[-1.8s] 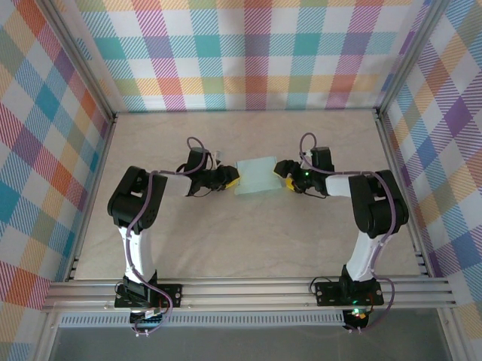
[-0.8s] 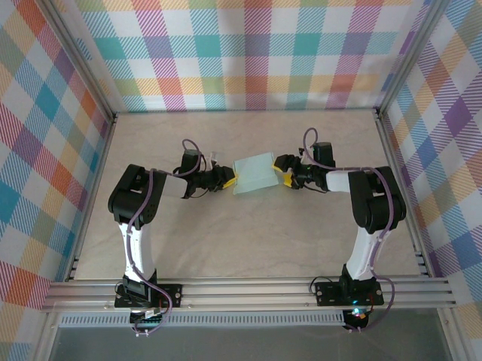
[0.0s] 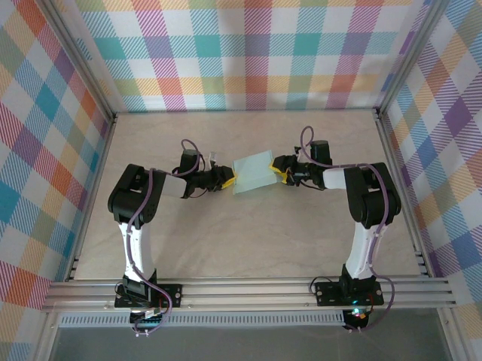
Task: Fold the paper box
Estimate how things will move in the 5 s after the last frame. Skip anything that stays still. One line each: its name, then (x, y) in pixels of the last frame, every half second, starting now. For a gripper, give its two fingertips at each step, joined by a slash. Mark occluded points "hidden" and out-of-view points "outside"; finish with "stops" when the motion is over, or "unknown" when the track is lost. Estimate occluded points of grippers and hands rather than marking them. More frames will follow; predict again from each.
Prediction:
light blue paper box: (255, 172) (255, 167) (261, 161) (264, 161) (264, 161) (263, 161) (263, 161) (263, 162) (264, 173) (265, 187) (265, 198)
robot's left gripper: (233, 179)/(236, 176) (224, 180)/(236, 173) (236, 169)/(256, 187) (239, 163)/(252, 181) (236, 159)/(247, 173) (237, 161)/(246, 173) (239, 162)/(245, 170) (239, 165)/(244, 173) (238, 171)/(243, 180) (242, 184)/(246, 195) (237, 197)/(239, 207)
robot's right gripper: (269, 166)/(273, 174) (269, 164)/(273, 171) (276, 159)/(280, 167) (279, 159)/(282, 166) (280, 159)/(283, 166) (280, 159)/(282, 166) (280, 159)/(282, 166) (280, 155)/(284, 166) (292, 154)/(303, 163) (298, 161)/(313, 161) (289, 178)/(303, 170)

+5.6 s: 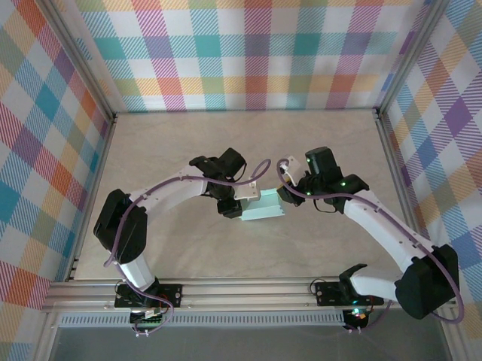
robot's left gripper: (236, 203)/(237, 212) (236, 202)/(238, 212) (237, 200)/(241, 209) (239, 198)/(243, 207) (240, 198)/(245, 206) (240, 198)/(245, 207) (240, 197)/(245, 208) (236, 191)/(246, 210) (236, 182)/(251, 201) (232, 187)/(243, 196) (233, 191)/(239, 196)

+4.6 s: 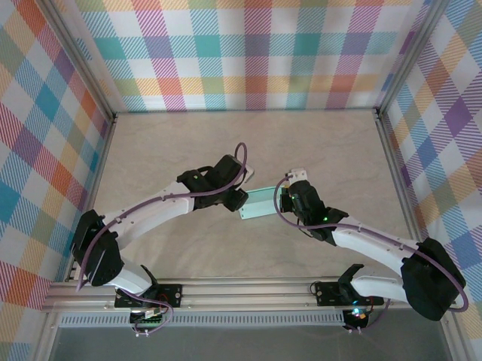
robot's left gripper: (231, 189)/(241, 196) (233, 191)/(239, 196) (235, 195)/(238, 198) (236, 194)/(240, 197) (236, 194)/(239, 196) (238, 194)/(238, 194) (240, 190)/(240, 190) (241, 186)/(241, 186) stops

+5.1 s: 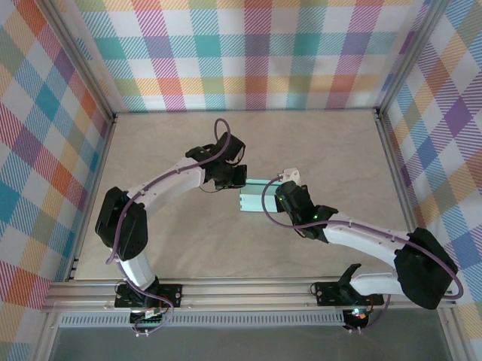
robot's left gripper: (242, 184)/(242, 184) (240, 185)/(240, 185) (240, 190)/(240, 190) (241, 190)/(241, 190) (241, 190)/(241, 190) (242, 192)/(242, 192) (241, 193)/(243, 193) (237, 196)/(245, 198) (235, 205)/(247, 209) (235, 203)/(254, 205) (238, 199)/(248, 195)
robot's right gripper: (285, 188)/(285, 188) (285, 188)/(285, 188) (284, 188)/(284, 188) (272, 188)/(293, 184) (277, 181)/(295, 185) (276, 188)/(291, 192) stops

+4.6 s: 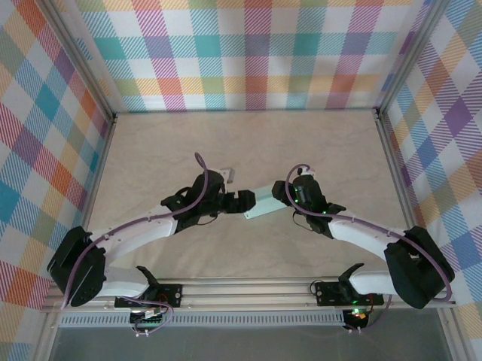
robot's left gripper: (234, 199)/(253, 198) (241, 200)/(248, 196) (243, 202)/(246, 200) (245, 199)/(247, 198) (246, 198)/(248, 197) (246, 198)/(248, 197) (247, 197)/(248, 196) (235, 198)/(251, 194) (236, 176)/(258, 187) (246, 186)/(253, 202) (249, 190)/(252, 200)
robot's right gripper: (277, 186)/(290, 190) (277, 186)/(290, 191) (277, 187)/(290, 192) (278, 188)/(292, 193) (286, 188)/(294, 192) (291, 186)/(293, 187) (292, 184)/(292, 184) (289, 185)/(295, 188) (289, 181)/(305, 188) (291, 187)/(307, 193) (291, 189)/(307, 194)

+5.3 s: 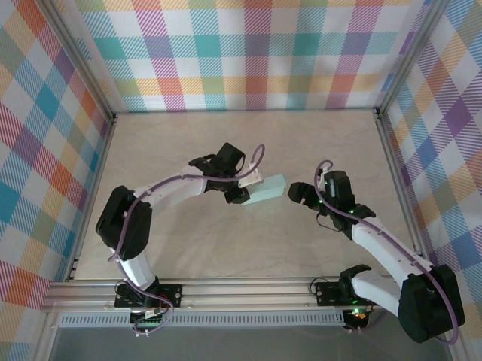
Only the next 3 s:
light blue paper box: (263, 190) (254, 180) (248, 172) stops
robot's left gripper: (243, 186)/(246, 195) (231, 173)/(235, 182) (230, 165)/(237, 183) (213, 159)/(232, 177) (156, 176)/(183, 177) (153, 181)/(178, 180) (154, 181)/(179, 180)
robot's right gripper: (290, 189)/(307, 195) (289, 190)/(305, 196) (289, 190)/(305, 195) (290, 188)/(309, 194) (311, 173)/(338, 173) (323, 171)/(348, 173) (321, 171)/(346, 173)

